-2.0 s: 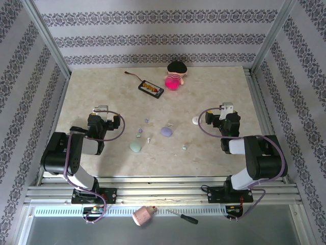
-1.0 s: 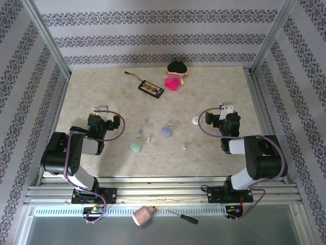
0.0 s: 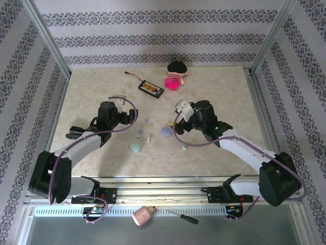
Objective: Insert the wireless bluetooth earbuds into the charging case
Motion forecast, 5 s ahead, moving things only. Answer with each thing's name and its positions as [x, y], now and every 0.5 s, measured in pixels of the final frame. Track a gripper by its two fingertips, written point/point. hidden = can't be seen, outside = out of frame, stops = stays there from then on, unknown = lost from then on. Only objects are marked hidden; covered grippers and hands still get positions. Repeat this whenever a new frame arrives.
purple charging case: [166, 132] [166, 132] [166, 132] [166, 132] [165, 130] [164, 125] [162, 129] [160, 133] [158, 136] stops
robot's left gripper: [118, 106]/[135, 109] [116, 110]/[133, 112] [118, 112]/[134, 115] [118, 112]/[135, 115] [119, 112]/[135, 116] [144, 121]/[154, 134] [156, 130]/[159, 145] [158, 134]/[159, 145] [159, 134]/[159, 145] [159, 136]/[159, 142] [159, 137]/[159, 143]
robot's right gripper: [172, 122]/[184, 109] [168, 135]/[173, 124] [166, 135]/[170, 127] [166, 136]/[168, 129] [167, 136]/[169, 131] [167, 133]/[169, 128] [164, 138]/[165, 133] [162, 139]/[162, 134] [162, 142]/[162, 137] [162, 143]/[162, 138] [162, 142]/[162, 132]

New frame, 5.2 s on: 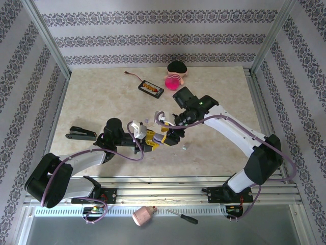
purple charging case: [158, 138] [159, 136] [147, 121] [132, 109] [126, 106] stops
purple earbud: [147, 120] [147, 120] [147, 120] [147, 120] [147, 120] [147, 120] hidden hidden [155, 130] hidden hidden
robot's left gripper: [158, 138]/[159, 144] [157, 137]/[158, 143] [145, 121]/[147, 127] [129, 110]/[132, 114] [125, 108]/[128, 112] stops
robot's right gripper: [163, 142]/[163, 132] [164, 137]/[165, 125] [161, 127]/[170, 112] [156, 120]/[168, 115] [142, 113]/[152, 110] [137, 118]/[145, 116] [141, 125]/[148, 122] [145, 127]/[152, 124] [147, 125]/[155, 121] [148, 130]/[156, 127] [144, 132]/[151, 128]

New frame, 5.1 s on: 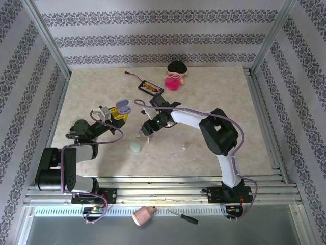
purple earbud: hidden [152, 131] [152, 131] [151, 131] [149, 131] [153, 131] [163, 132] [167, 135] [170, 138] stops
robot's right gripper: [144, 132]/[151, 128] [155, 130]/[160, 130] [153, 130]/[157, 132] [150, 128]/[154, 130] [149, 128]/[152, 130] [149, 128]/[151, 129] [166, 129]/[169, 130] [170, 138]/[174, 138] [167, 132]/[174, 131] [164, 136]/[169, 135] [166, 137]/[169, 137]

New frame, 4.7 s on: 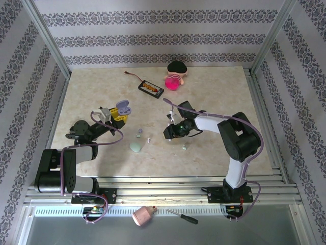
purple earbud: [170, 139] [169, 140] [168, 141] [168, 142] [168, 142] [166, 144] [165, 145] [165, 145] hidden hidden hidden
robot's right gripper: [165, 137]/[169, 136] [166, 137]/[169, 137] [165, 140]/[168, 139] [165, 139]/[169, 138] [162, 139]/[166, 138] [163, 141]/[166, 140] [163, 143]/[166, 142] [163, 144]/[166, 143] [168, 138]/[170, 137] [180, 127]/[181, 127] [182, 128]/[183, 128]

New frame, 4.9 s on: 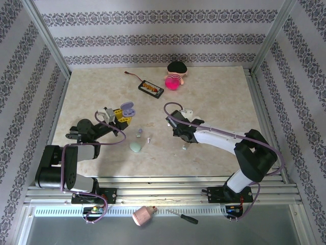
purple charging case: [128, 109] [137, 113] [138, 115] [139, 116] [139, 117] [138, 116] [137, 115] [136, 114] [136, 114] [135, 113] [130, 109]
purple earbud: hidden hidden hidden [142, 118] [141, 118] [140, 118] [139, 117] [138, 117] [137, 118] [136, 117] [133, 112]
robot's left gripper: [127, 112]/[130, 116] [136, 116]/[139, 120] [137, 117]/[139, 122] [138, 119]/[140, 124] [139, 119]/[140, 125] [138, 119]/[140, 124] [136, 117]/[138, 122] [136, 116]/[137, 121] [135, 116]/[137, 121] [135, 116]/[137, 121] [127, 110]/[130, 114]
robot's right gripper: [181, 128]/[183, 128] [173, 126]/[175, 126] [152, 121]/[153, 120] [143, 117]/[144, 116] [144, 119]/[144, 118] [144, 118]/[145, 116] [147, 117]/[152, 112] [140, 114]/[145, 110] [139, 116]/[143, 113] [138, 117]/[144, 113] [152, 119]/[158, 116]

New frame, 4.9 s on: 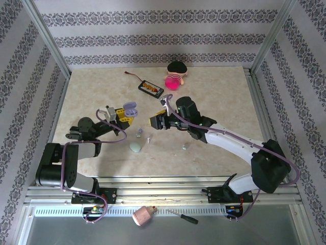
purple charging case: [130, 109] [127, 108] [124, 107] [121, 105] [119, 104] [116, 103] [115, 103] [116, 103] [116, 104] [114, 102] [114, 102]
purple earbud: [133, 113] [131, 111] [128, 109] [125, 108] [123, 107] [120, 106] [119, 106] [120, 106] [120, 106] [118, 105] [118, 104]
purple earbud: [140, 131] hidden hidden hidden hidden hidden hidden [142, 144] [142, 144] hidden hidden
robot's left gripper: [130, 112]/[132, 117] [120, 105]/[124, 110] [121, 107]/[124, 112] [121, 107]/[124, 112] [120, 107]/[123, 111] [115, 106]/[119, 110] [115, 106]/[119, 110] [115, 106]/[119, 110] [116, 107]/[119, 111] [114, 105]/[118, 109] [113, 105]/[117, 109]
robot's right gripper: [149, 119]/[156, 115] [145, 123]/[151, 123] [134, 125]/[139, 125] [140, 134]/[143, 134] [141, 137]/[145, 134] [137, 137]/[141, 132] [139, 138]/[142, 136] [145, 136]/[147, 134] [152, 135]/[156, 132] [140, 142]/[144, 138] [139, 145]/[143, 142]

